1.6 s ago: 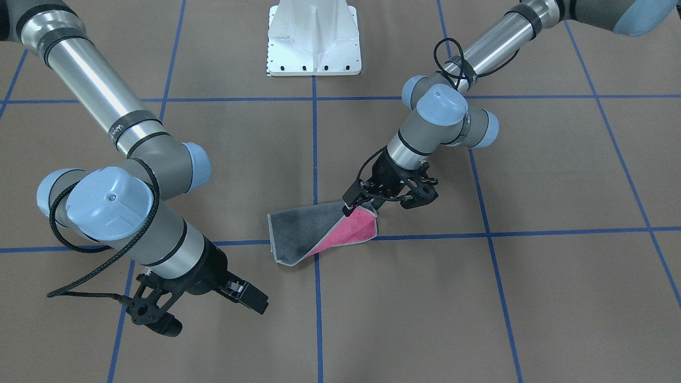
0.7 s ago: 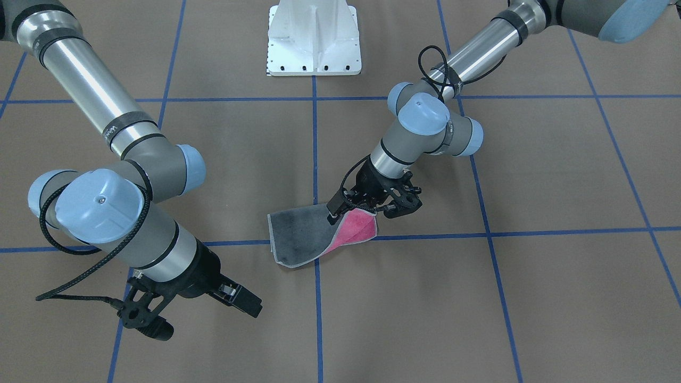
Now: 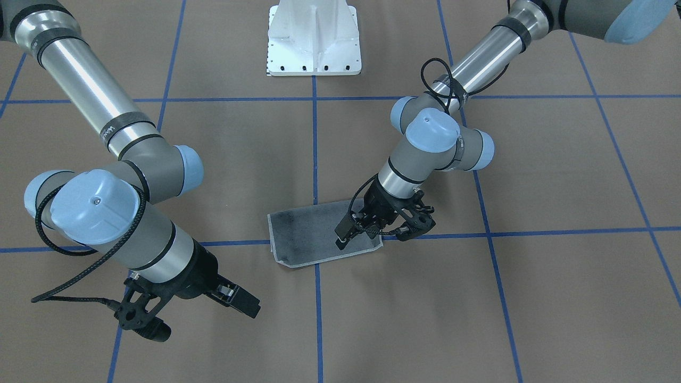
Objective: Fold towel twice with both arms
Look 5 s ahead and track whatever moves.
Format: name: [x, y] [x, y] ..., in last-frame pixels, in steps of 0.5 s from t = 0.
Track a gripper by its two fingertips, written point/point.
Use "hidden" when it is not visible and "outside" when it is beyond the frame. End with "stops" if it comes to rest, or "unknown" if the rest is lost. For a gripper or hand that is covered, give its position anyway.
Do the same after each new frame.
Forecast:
grey and pink towel: [323, 232] [323, 232] [323, 232] [323, 232] [323, 232] [323, 232] [323, 232] [323, 232] [308, 231] [284, 229] [279, 213]
robot's left gripper: [367, 236]/[339, 245] [372, 250]/[343, 261] [389, 258]/[360, 270] [394, 256]/[365, 268] [396, 256]/[367, 268] [397, 257]/[368, 269] [398, 257]/[369, 269] [398, 257]/[369, 270] [400, 259]/[371, 271] [405, 260]/[376, 273] [416, 265]/[387, 278]
robot's right gripper: [256, 314]/[221, 296] [248, 297]/[214, 282] [248, 251]/[216, 242] [285, 226]/[252, 220] [292, 221]/[259, 214] [290, 222]/[258, 215] [287, 223]/[259, 218] [283, 225]/[263, 221] [274, 225]/[273, 225] [239, 224]/[238, 224] [237, 192]/[237, 192]

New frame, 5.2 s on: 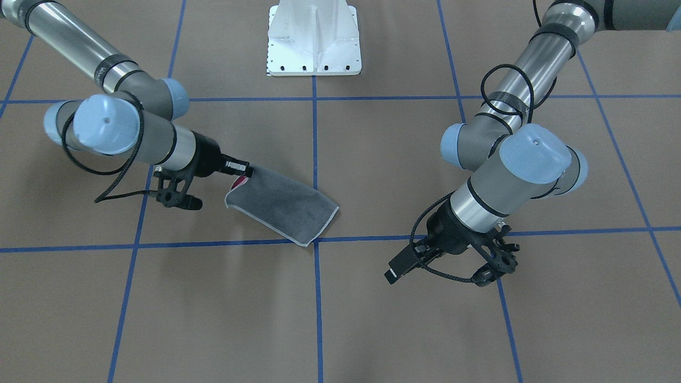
grey and pink towel: [281, 204] [308, 170] [312, 165] stops
robot's left gripper: [419, 266]/[390, 279] [427, 267]/[398, 280] [429, 265]/[401, 278] [427, 231]/[400, 241] [400, 181]/[376, 191] [363, 131]/[338, 138] [348, 109]/[324, 114] [343, 109]/[319, 114] [340, 112]/[318, 116] [337, 117]/[320, 121] [334, 119]/[319, 123]
robot's right gripper: [258, 167]/[258, 167] [307, 125]/[307, 125] [332, 118]/[318, 117] [331, 142]/[299, 139] [284, 180]/[250, 178] [262, 193]/[228, 193] [260, 195]/[226, 195] stops

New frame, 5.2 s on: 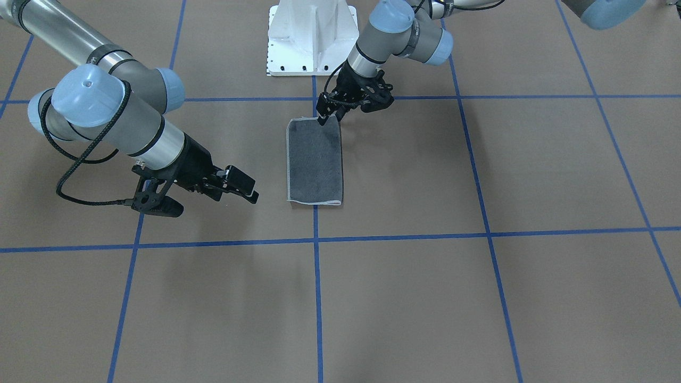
grey and pink towel: [315, 161] [315, 161] [315, 162] [316, 173] [318, 186] [317, 193] [317, 194] stops
robot's left gripper: [335, 120]/[319, 124] [333, 121]/[319, 124] [321, 123]/[321, 123] [326, 140]/[325, 140] [321, 164]/[321, 165] [314, 178]/[314, 178] [310, 190]/[310, 191] [317, 205]/[316, 205] [321, 209]/[320, 209] [326, 204]/[312, 213] [338, 209]/[313, 226]

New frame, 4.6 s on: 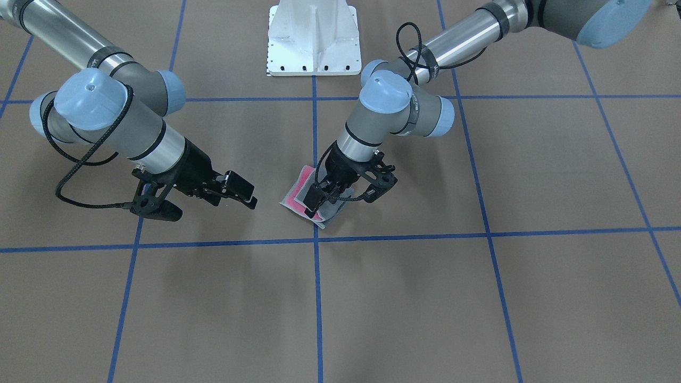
robot's left gripper: [328, 204]/[309, 216] [345, 211]/[319, 228] [377, 210]/[350, 225] [390, 211]/[364, 225] [395, 211]/[368, 226] stops
robot's right gripper: [255, 206]/[221, 204] [261, 205]/[226, 205] [292, 195]/[256, 206] [315, 188]/[281, 201] [313, 192]/[284, 205] [314, 201]/[296, 209] [312, 204]/[296, 212] [312, 204]/[296, 211] [313, 201]/[297, 208] [309, 202]/[300, 207] [305, 205]/[305, 206]

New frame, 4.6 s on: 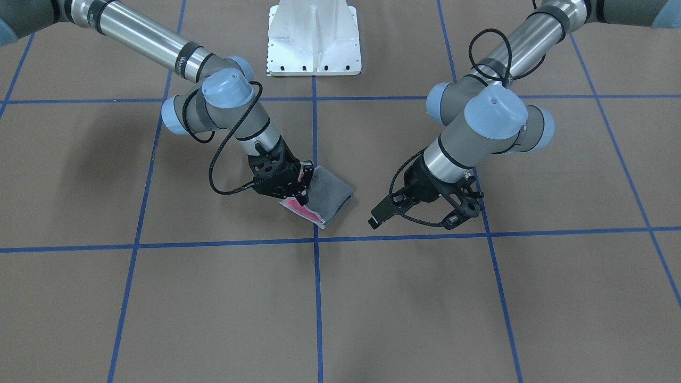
robot's left gripper: [399, 212]/[372, 225] [399, 212]/[372, 225] [397, 211]/[370, 225] [395, 211]/[369, 225] [396, 211]/[369, 225] [395, 211]/[369, 225] [403, 213]/[376, 226] [436, 216]/[409, 228] [453, 218]/[427, 230] stops
robot's right gripper: [307, 204]/[303, 205] [305, 207]/[304, 207] [296, 213]/[296, 213] [294, 212]/[293, 213] [289, 205]/[288, 206] [294, 199]/[278, 207] [315, 193]/[280, 209] [332, 192]/[299, 206] [336, 192]/[323, 197] [349, 192]/[330, 200] [358, 192]/[336, 201]

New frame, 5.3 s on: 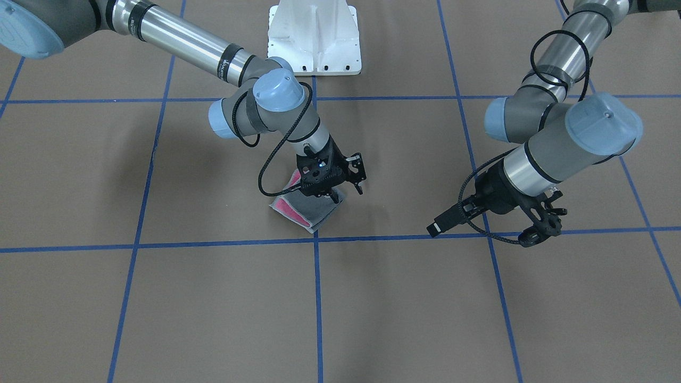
robot's left gripper: [457, 219]/[431, 232] [459, 221]/[433, 234] [475, 222]/[449, 233] [558, 216]/[530, 218] [676, 211]/[639, 205] outside outside outside outside outside outside
robot's right gripper: [362, 193]/[339, 202] [367, 191]/[342, 200] [369, 193]/[332, 207] [296, 210]/[255, 222] [145, 247]/[97, 259] outside outside outside outside outside outside

